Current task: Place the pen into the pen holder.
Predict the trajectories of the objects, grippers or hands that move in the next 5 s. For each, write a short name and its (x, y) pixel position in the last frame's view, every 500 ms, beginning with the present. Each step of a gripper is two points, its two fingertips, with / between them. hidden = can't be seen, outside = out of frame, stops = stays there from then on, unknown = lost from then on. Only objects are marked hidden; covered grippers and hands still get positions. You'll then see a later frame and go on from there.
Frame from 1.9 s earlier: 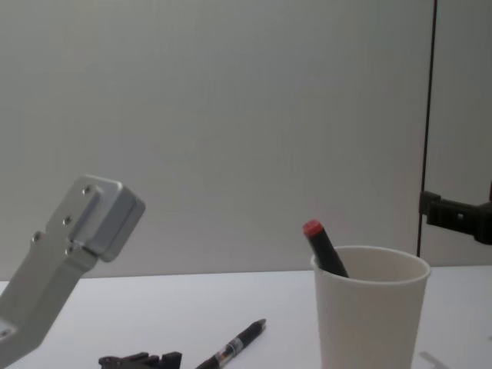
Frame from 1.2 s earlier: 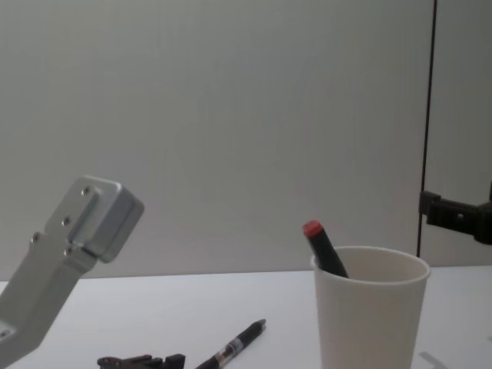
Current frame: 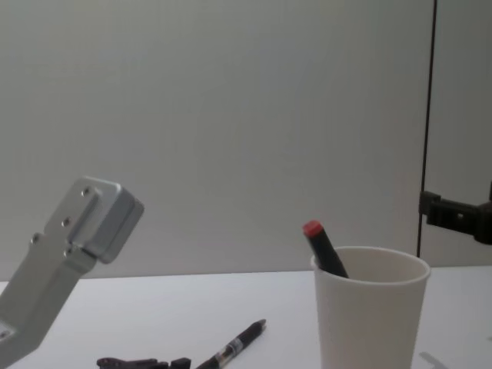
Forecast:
black ballpoint pen: (223, 354) (221, 351) (220, 348) (213, 332) (196, 232) (205, 130) (244, 44) (261, 7) (266, 0) stops
left gripper: (184, 366)/(198, 367) (180, 363)/(195, 367) (177, 361)/(192, 367) (170, 346)/(188, 357) (151, 250)/(173, 259) (158, 150)/(183, 158) (192, 72)/(220, 81) (206, 36)/(235, 46) (211, 26)/(240, 37) (213, 23)/(242, 34) (213, 22)/(242, 33)
right gripper: (424, 203)/(490, 191) (424, 203)/(490, 191) (424, 203)/(490, 191) (424, 203)/(490, 191) (424, 203)/(490, 191) (422, 198)/(490, 188) (411, 175)/(478, 172) (389, 116)/(469, 126) (371, 23)/(419, 65) (372, 1)/(391, 11) (375, 0)/(386, 0)

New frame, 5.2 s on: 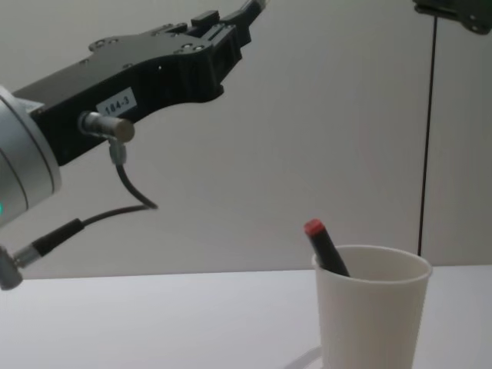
right gripper: (377, 0)/(386, 0) (365, 0)/(374, 0) (326, 0)/(331, 8) (298, 0)/(301, 9) (287, 0)/(290, 7) (282, 0)/(286, 8) (278, 0)/(282, 9) (274, 0)/(277, 0) stops

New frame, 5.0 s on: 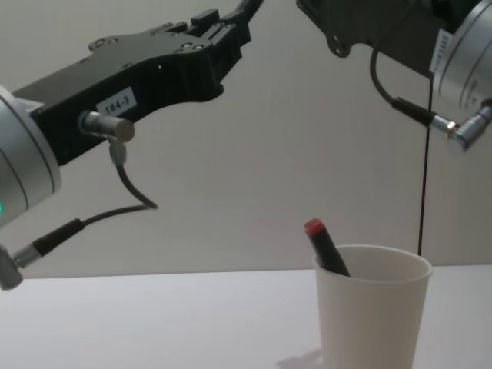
black ballpoint pen: (263, 0) (261, 0) (270, 0) (305, 0) hidden (394, 16) (392, 49) (404, 70) (406, 94) (389, 127) (367, 161)
left gripper: (213, 21)/(242, 30) (207, 23)/(252, 29) (191, 24)/(272, 28) (176, 25)/(273, 30) (136, 26)/(228, 37) (89, 20)/(176, 41) (68, 16)/(153, 41) (62, 14)/(147, 40) (58, 13)/(143, 40) stops
right gripper: (273, 0)/(276, 0) (273, 0)/(276, 0) (282, 0)/(285, 0) (317, 0)/(323, 0) outside outside (385, 9)/(403, 9) (391, 31)/(411, 31) (391, 58)/(412, 57) (373, 96)/(394, 95) (350, 132)/(370, 129)

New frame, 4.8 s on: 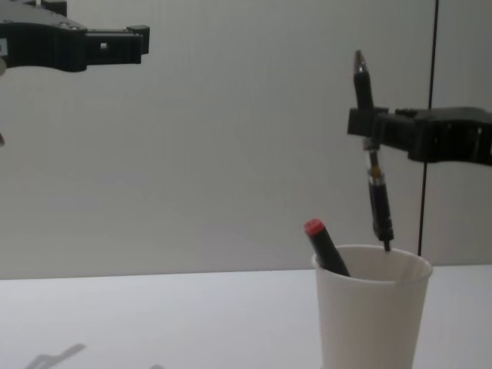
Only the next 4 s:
black ballpoint pen: (373, 152) (357, 175) (336, 297) (338, 301) stops
left gripper: (58, 12)/(142, 39) (58, 12)/(142, 39) (58, 12)/(142, 39) (58, 12)/(142, 39) (58, 12)/(142, 39) (69, 36)/(151, 63) (109, 98)/(187, 124) (160, 151)/(233, 175) (172, 163)/(245, 186)
right gripper: (356, 122)/(377, 120) (341, 146)/(361, 143) (320, 155)/(355, 144) (324, 142)/(375, 127) (388, 68)/(444, 52) (419, 56)/(478, 40) (425, 113)/(489, 97) (425, 180)/(490, 168) (425, 201)/(490, 190)

